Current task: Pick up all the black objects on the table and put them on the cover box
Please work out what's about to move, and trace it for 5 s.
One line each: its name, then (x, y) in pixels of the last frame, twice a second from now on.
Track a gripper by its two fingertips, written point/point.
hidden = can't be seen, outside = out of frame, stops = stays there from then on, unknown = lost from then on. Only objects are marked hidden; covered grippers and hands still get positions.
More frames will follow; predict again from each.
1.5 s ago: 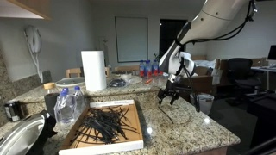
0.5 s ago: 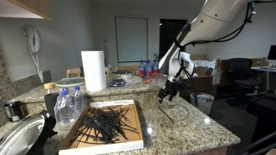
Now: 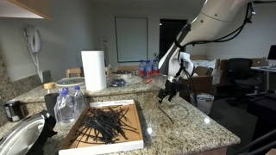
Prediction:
gripper: (169, 101)/(160, 103) (168, 103)/(159, 104) (164, 105)/(156, 107) (164, 105)/(155, 108) (161, 105)/(153, 108) (158, 104)/(153, 107) (160, 105)/(158, 106) (164, 105)/(157, 108) (162, 105)/(154, 109) (159, 106)/(151, 110) (160, 108)/(155, 110)

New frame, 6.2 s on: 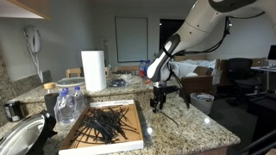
black zip tie: (168, 117) (168, 117) (168, 115) (163, 106) (149, 102) (132, 91) (127, 104) (127, 122) stops
gripper: (161, 110)/(155, 112) (157, 111)/(155, 112) (156, 111)/(156, 111) (153, 100)/(152, 100) (143, 91)/(143, 91) (127, 77)/(127, 77) (124, 81)/(122, 80) (124, 87)/(120, 84) (136, 87)/(132, 85) (164, 87)/(159, 88) (185, 74)/(177, 77)

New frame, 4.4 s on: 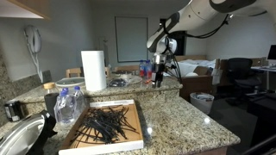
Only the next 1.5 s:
gripper: (158, 88)/(154, 88) (181, 77)/(174, 79) (197, 67)/(185, 70) (204, 67)/(190, 69)

